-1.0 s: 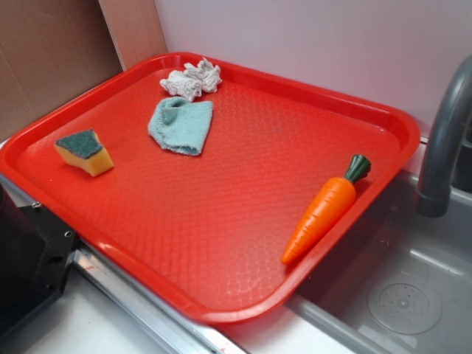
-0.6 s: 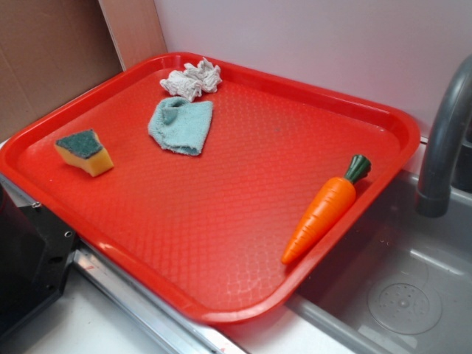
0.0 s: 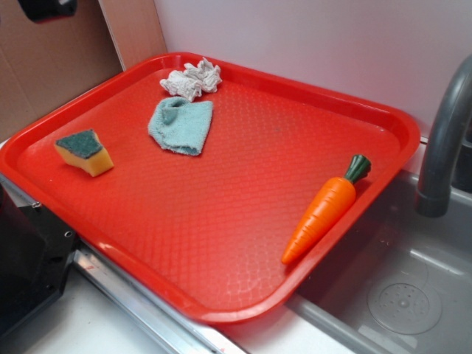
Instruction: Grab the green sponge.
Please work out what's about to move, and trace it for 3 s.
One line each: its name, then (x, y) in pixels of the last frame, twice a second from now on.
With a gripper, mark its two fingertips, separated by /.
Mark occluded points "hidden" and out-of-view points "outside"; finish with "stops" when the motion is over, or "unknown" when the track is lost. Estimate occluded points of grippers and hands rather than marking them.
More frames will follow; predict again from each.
green and yellow sponge: (84, 153) (84, 153) (84, 153) (84, 153) (85, 153) (88, 110) (90, 39)
robot's right gripper: outside/(57, 13) (1, 73)/(65, 44) (43, 119)/(96, 91) (70, 156)/(120, 131) (73, 168)/(117, 148) (75, 146)/(112, 133) (102, 55)/(139, 48)

